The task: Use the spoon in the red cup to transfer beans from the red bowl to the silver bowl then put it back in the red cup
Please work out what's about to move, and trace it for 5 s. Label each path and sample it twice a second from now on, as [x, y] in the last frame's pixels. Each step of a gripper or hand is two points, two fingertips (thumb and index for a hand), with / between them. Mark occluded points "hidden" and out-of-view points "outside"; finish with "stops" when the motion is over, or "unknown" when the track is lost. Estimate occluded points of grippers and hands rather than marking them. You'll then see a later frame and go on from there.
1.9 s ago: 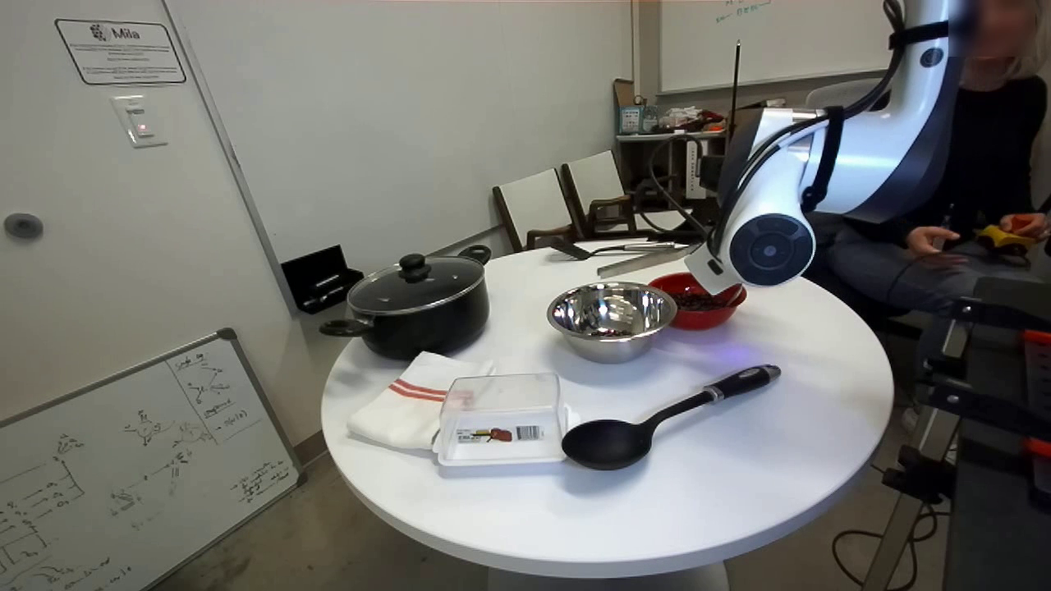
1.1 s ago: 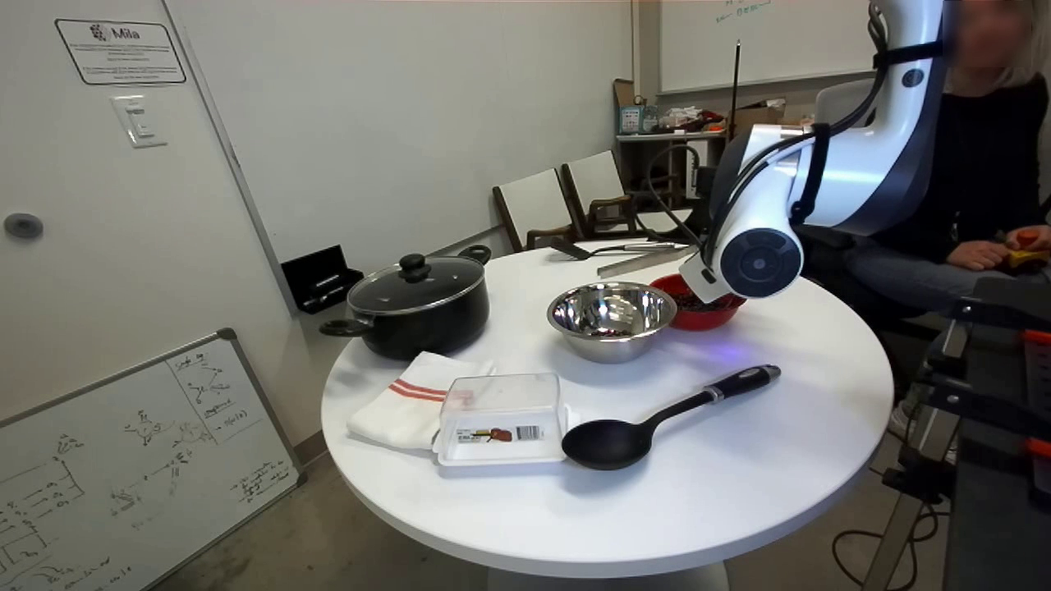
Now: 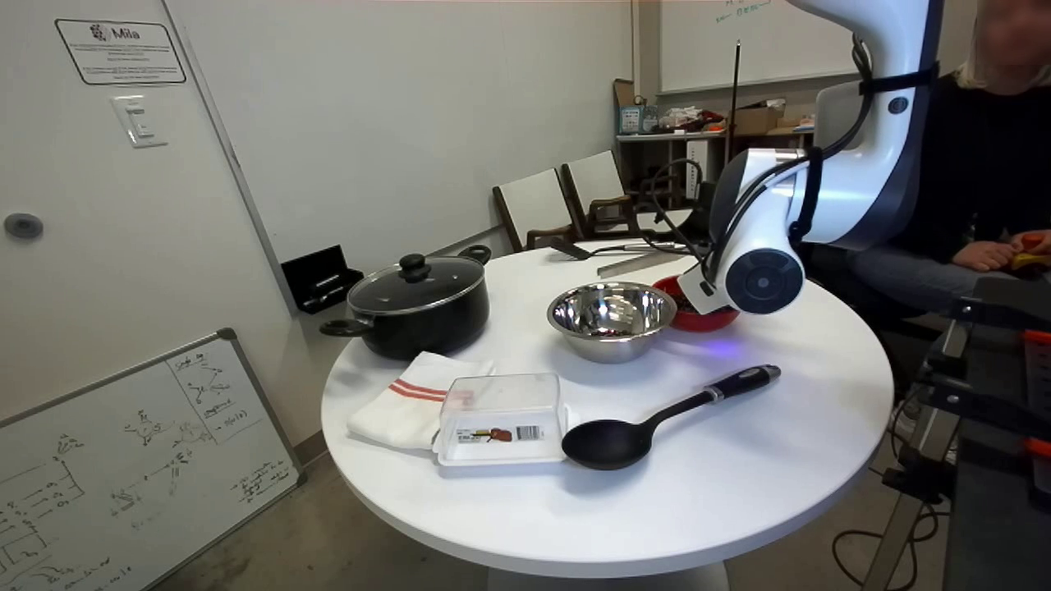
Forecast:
metal spoon with red handle: [700, 289] hidden hidden hidden hidden hidden hidden [719, 282] [725, 276] [732, 268] [731, 259]
gripper: [726, 251]/[730, 252] [727, 256]/[730, 257] [721, 259]/[724, 260] [716, 262]/[719, 263] [712, 262]/[715, 263] [708, 261]/[711, 263] [709, 258]/[712, 260] [718, 253]/[721, 255] [729, 243]/[731, 245] [730, 237]/[733, 239] [727, 231]/[729, 234]

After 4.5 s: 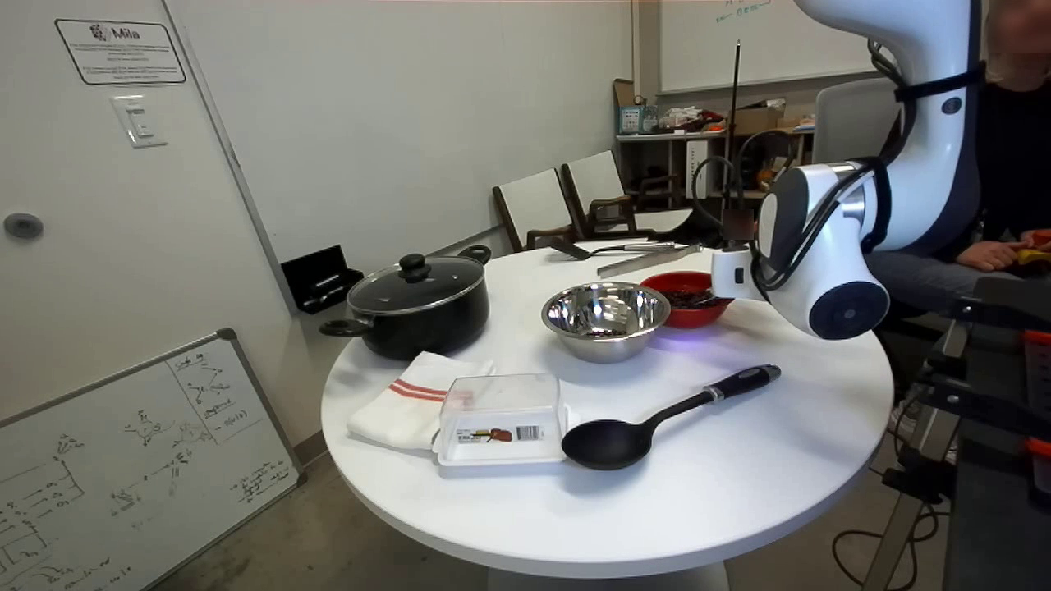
metal spoon with red handle: [732, 268] [731, 259] [730, 250] [729, 240] [723, 231] [715, 230] [695, 239] [677, 247] [660, 255] [642, 277] [625, 293]
hand on the left: [1017, 250]/[1010, 263] [1016, 250]/[1010, 263] [1015, 250]/[1010, 263] [1015, 250]/[1009, 263] [1000, 250]/[992, 263] [999, 250]/[992, 263] [1007, 250]/[1001, 263] [1021, 254]/[1019, 265] [1035, 260]/[1039, 269] stops
gripper: [730, 237]/[733, 239] [727, 231]/[729, 233] [725, 224]/[727, 226] [727, 211]/[729, 213] [719, 201]/[722, 203] [713, 199]/[715, 200] [688, 205]/[691, 206] [666, 210]/[668, 211] [653, 216]/[656, 217] [639, 242]/[642, 243] [622, 250]/[625, 251]

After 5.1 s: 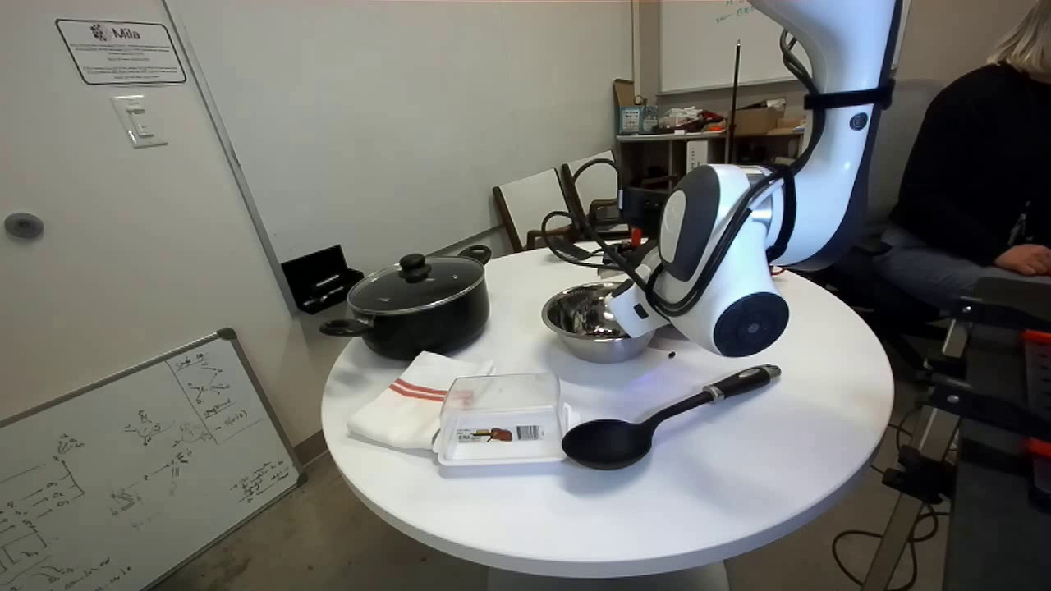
metal spoon with red handle: [621, 295] [618, 292] [620, 285] [623, 278] [627, 268] [640, 231] [676, 189] [748, 150] [762, 140] [764, 156] [777, 188]
gripper: [619, 248]/[622, 249] [615, 241]/[618, 241] [621, 229]/[624, 229] [626, 218]/[630, 217] [626, 210]/[629, 209] [623, 196]/[626, 196] [677, 140]/[680, 141] [776, 113]/[778, 115] [760, 118]/[762, 122] [746, 145]/[748, 148] [765, 183]/[768, 185]

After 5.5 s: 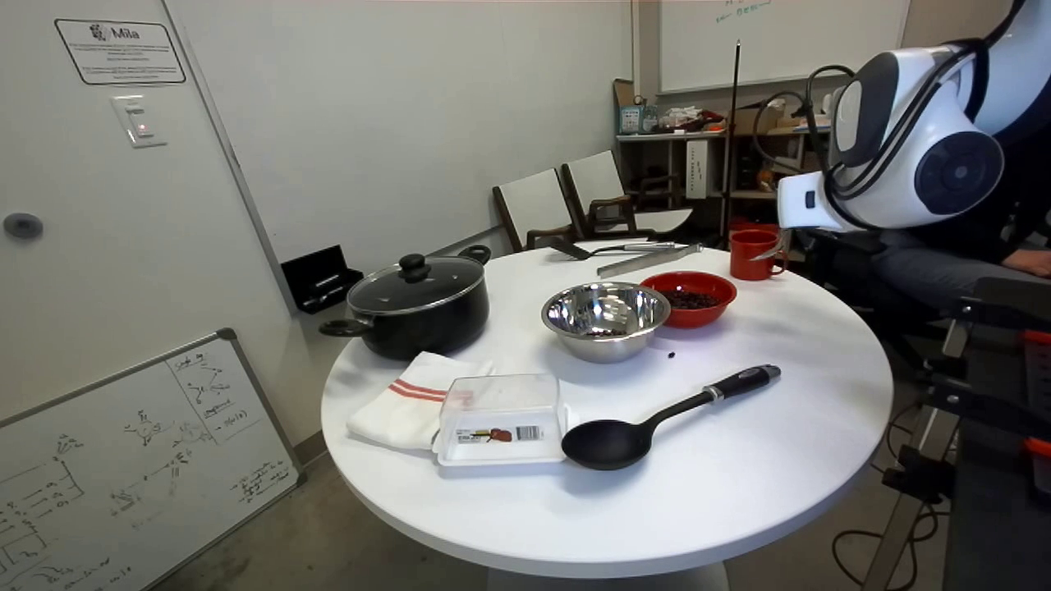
metal spoon with red handle: [788, 218] [802, 239] [800, 248] [786, 263] [784, 276] [776, 274] [781, 256] [785, 237] [784, 211] [774, 183] [773, 174]
gripper: [781, 213]/[783, 216] [815, 236]/[818, 238] [817, 241]/[820, 243] [808, 250]/[811, 252] [805, 258]/[808, 260] [781, 263]/[784, 264] [779, 261]/[782, 263] [800, 220]/[803, 222] [820, 170]/[823, 172] [819, 132]/[822, 134] [805, 144]/[808, 146]

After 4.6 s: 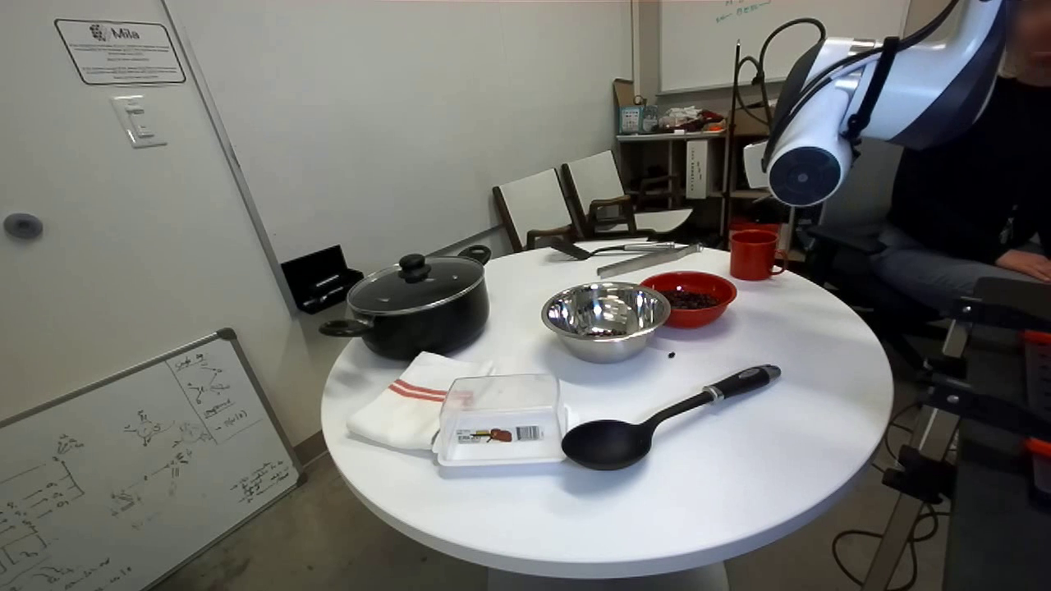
metal spoon with red handle: [772, 177] [773, 173] [775, 193] [773, 203] [771, 208] [768, 214] [768, 220] [764, 230] hidden hidden hidden
hand on the left: [1031, 268]/[1046, 277] [1031, 268]/[1046, 277] [1031, 268]/[1046, 277] [1031, 268]/[1046, 277] [1031, 268]/[1046, 277] [1030, 268]/[1045, 277] [1011, 271]/[1038, 278] stops
gripper: [814, 133]/[817, 134] [807, 146]/[810, 147] [821, 144]/[825, 145] [830, 139]/[833, 140] [828, 134]/[832, 135] [794, 148]/[797, 149] [791, 154]/[794, 155] [788, 168]/[791, 169] [786, 177]/[789, 178] [783, 187]/[786, 188] [781, 193]/[784, 193]

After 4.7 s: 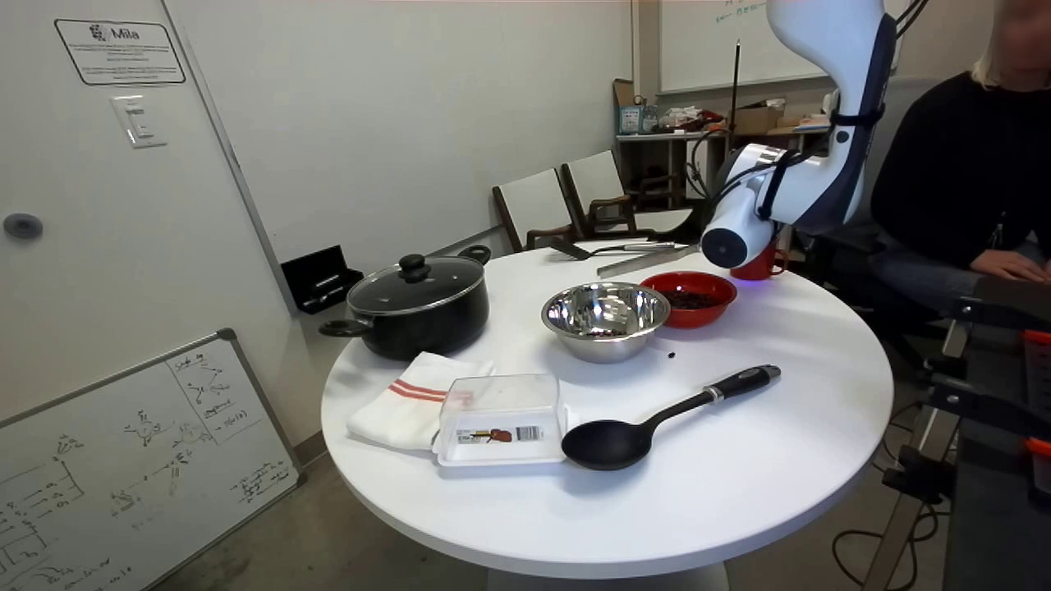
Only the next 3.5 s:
gripper: [782, 190]/[785, 190] [780, 196]/[783, 196] [779, 203]/[781, 203] [777, 204]/[781, 205] [764, 204]/[793, 209] [749, 198]/[795, 206] [746, 158]/[798, 166] [745, 114]/[797, 132]

